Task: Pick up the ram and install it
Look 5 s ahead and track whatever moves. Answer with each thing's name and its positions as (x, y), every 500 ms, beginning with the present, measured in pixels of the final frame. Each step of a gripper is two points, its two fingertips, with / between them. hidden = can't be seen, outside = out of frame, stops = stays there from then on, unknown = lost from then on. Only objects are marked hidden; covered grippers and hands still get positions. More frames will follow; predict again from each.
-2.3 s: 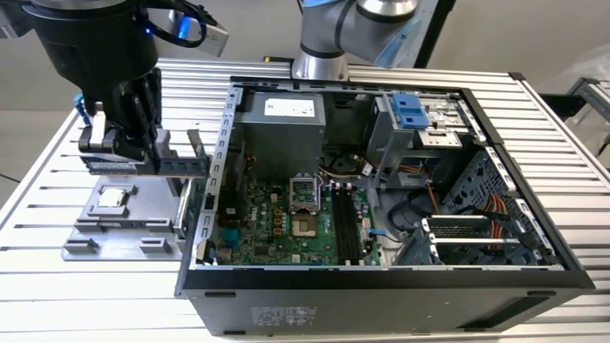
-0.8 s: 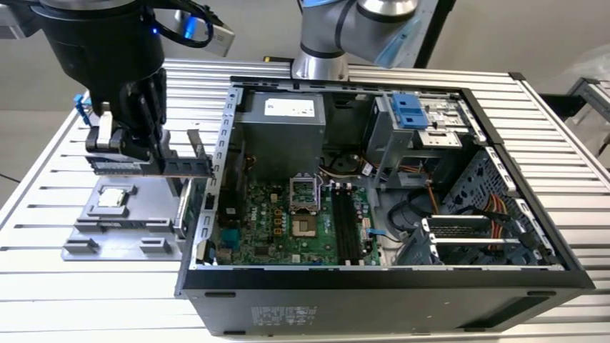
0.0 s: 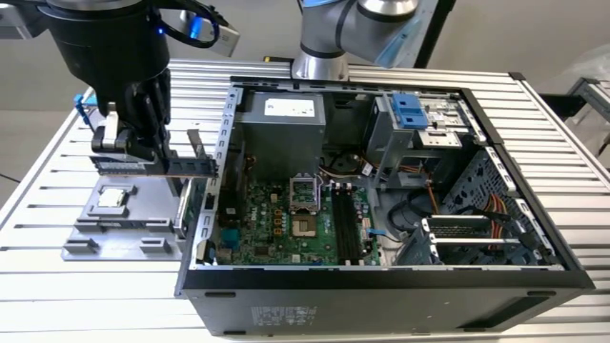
RAM stick: (154, 166) (157, 166) (159, 166) (160, 166) (161, 166) (163, 167) (165, 167) (169, 167) (174, 167) (179, 167) (185, 167)
gripper: (160, 169)/(160, 169) (162, 169)/(162, 169) (164, 169)/(164, 169) (166, 169)/(166, 169) (167, 169)/(167, 169) (169, 169)/(169, 169) (172, 169)/(172, 169) (176, 168)/(176, 168) (180, 168)/(180, 168) (184, 168)/(184, 168) (189, 168)/(189, 168)

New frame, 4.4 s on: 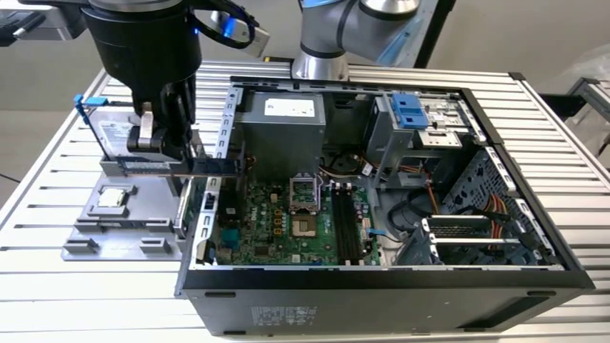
RAM stick: (178, 167) (184, 167) (189, 167) (194, 167) (201, 167) (207, 167) (213, 167) (218, 167) (223, 167) (228, 167) (234, 167)
gripper: (183, 168)/(183, 168) (188, 168)/(188, 168) (194, 169)/(194, 169) (200, 169)/(200, 169) (206, 169)/(206, 169) (212, 169)/(212, 169) (218, 169)/(218, 169) (223, 169)/(223, 169) (229, 169)/(229, 169) (234, 169)/(234, 169) (239, 169)/(239, 169)

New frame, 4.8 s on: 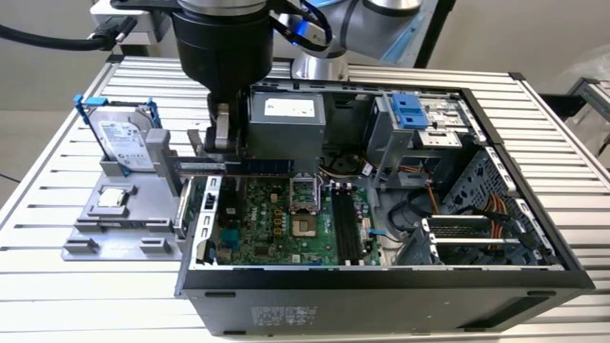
RAM stick: (232, 167) (237, 167) (243, 167) (248, 167) (252, 167) (256, 167) (261, 167) (265, 167) (270, 167) (275, 167) (278, 167)
gripper: (237, 169)/(237, 169) (242, 169)/(242, 169) (248, 169)/(248, 169) (252, 169)/(252, 169) (256, 169)/(256, 169) (261, 169)/(261, 169) (265, 169)/(265, 169) (269, 169)/(269, 169) (275, 169)/(275, 169) (279, 169)/(279, 169) (282, 169)/(282, 169)

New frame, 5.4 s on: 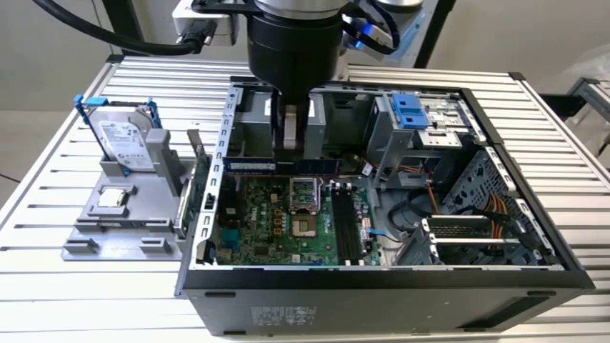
RAM stick: (281, 167) (284, 167) (287, 167) (290, 167) (295, 167) (300, 167) (303, 167) (305, 167) (308, 167) (311, 167) (314, 167)
gripper: (285, 169)/(285, 169) (288, 169)/(288, 169) (291, 169)/(291, 169) (294, 169)/(294, 169) (298, 169)/(298, 169) (302, 169)/(302, 169) (307, 169)/(307, 169) (310, 169)/(310, 169) (312, 169)/(312, 169) (314, 169)/(314, 169) (317, 169)/(317, 169)

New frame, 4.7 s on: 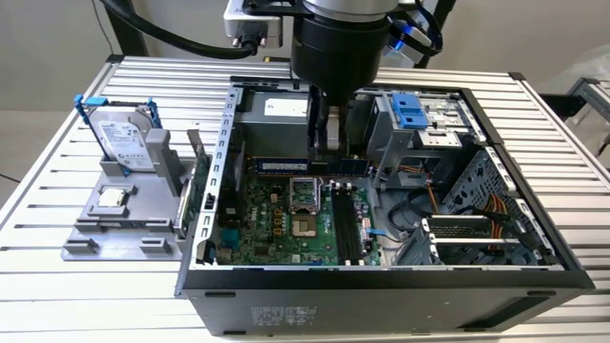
RAM stick: (312, 167) (315, 167) (318, 167) (321, 167) (324, 167) (327, 167) (330, 167) (333, 167) (335, 167) stops
gripper: (315, 169)/(315, 169) (318, 169)/(318, 169) (321, 169)/(321, 169) (324, 170)/(324, 170) (326, 170)/(326, 170) (329, 170)/(329, 170) (331, 170)/(331, 170) (334, 170)/(334, 170) stops

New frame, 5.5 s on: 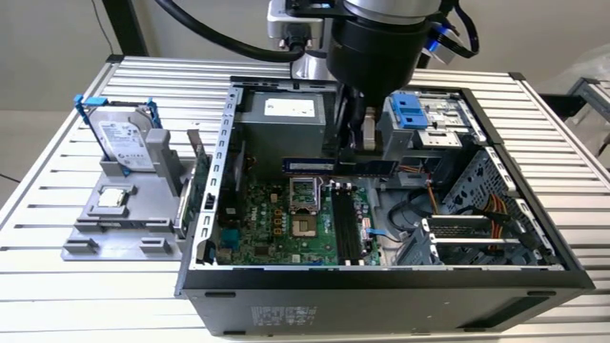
RAM stick: (340, 167) (345, 167) (351, 167) (355, 167) (359, 167) (362, 167) (363, 166) (364, 166) (365, 165) (366, 162) (365, 159)
gripper: (341, 170)/(341, 170) (346, 170)/(346, 170) (350, 169)/(350, 169) (354, 169)/(354, 169) (358, 169)/(358, 169) (360, 169)/(360, 169) (361, 169)/(361, 169) (362, 168)/(362, 168) (363, 168)/(363, 168) (363, 165)/(363, 165) (362, 161)/(362, 161)

